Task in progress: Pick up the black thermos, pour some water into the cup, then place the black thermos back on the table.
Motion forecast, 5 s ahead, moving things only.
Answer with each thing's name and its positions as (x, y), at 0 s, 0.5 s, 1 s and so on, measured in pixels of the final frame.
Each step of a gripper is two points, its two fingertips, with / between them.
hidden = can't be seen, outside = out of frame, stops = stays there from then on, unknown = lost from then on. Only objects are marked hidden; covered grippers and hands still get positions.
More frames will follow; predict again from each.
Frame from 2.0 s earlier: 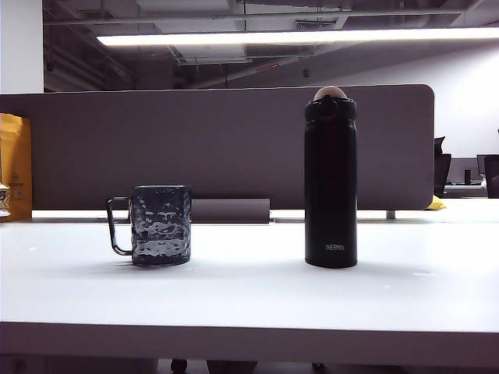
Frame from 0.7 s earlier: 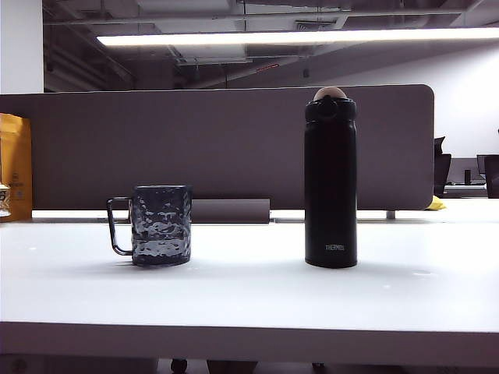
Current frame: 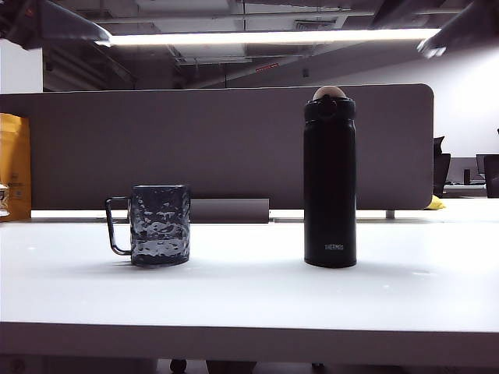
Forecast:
black thermos: (331, 178) (331, 178) (330, 178) (330, 178) (330, 178) (320, 164) (275, 118) (232, 138) (226, 134) (224, 125) (222, 124)
robot's left gripper: (114, 39)/outside (138, 71)/(181, 35) (138, 75)/(181, 43) (138, 79)/(180, 48) (137, 83)/(180, 52) (136, 92)/(178, 60) (104, 138)/(151, 129) (84, 157)/(136, 152) (61, 179)/(115, 177) (56, 184)/(111, 182) (56, 184)/(111, 182)
robot's right gripper: (359, 35)/(412, 55) (336, 127)/(387, 139) (322, 150)/(372, 158) (310, 167)/(358, 173) (303, 172)/(349, 179) (303, 178)/(336, 182) (247, 109)/(275, 104) (217, 159)/(233, 129) (218, 155)/(220, 118) (215, 140)/(213, 102) (216, 139)/(211, 101)

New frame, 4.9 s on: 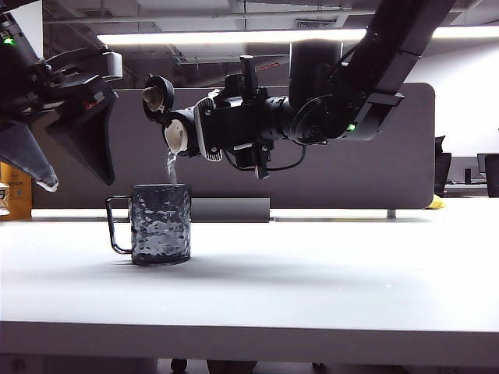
black thermos: (222, 124) (222, 122) (221, 120) (220, 120) (226, 111) (242, 107) (334, 105) (382, 161) (387, 177) stops
robot's left gripper: (56, 184)/(111, 182) (52, 187)/(107, 185) (48, 191)/(103, 189) (47, 191)/(102, 190) (45, 193)/(100, 192) (57, 140)/(111, 135) outside (120, 35)/outside (122, 40)/outside (111, 12)/outside outside
robot's right gripper: (216, 140)/(211, 102) (216, 139)/(210, 101) (215, 134)/(207, 96) (213, 134)/(204, 96) (208, 145)/(207, 107) (225, 120)/(251, 98) (288, 70)/(328, 70) (360, 169)/(403, 168) (359, 174)/(401, 176) (365, 169)/(425, 174) (432, 39)/(435, 41)

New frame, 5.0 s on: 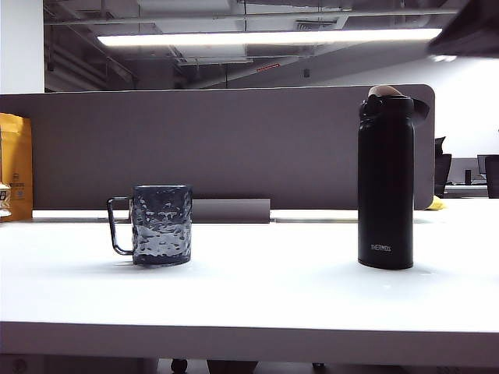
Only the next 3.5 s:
robot's left gripper: outside outside outside/(1, 136) outside outside outside outside outside
robot's right gripper: (424, 43)/(427, 45) outside outside outside outside outside outside outside

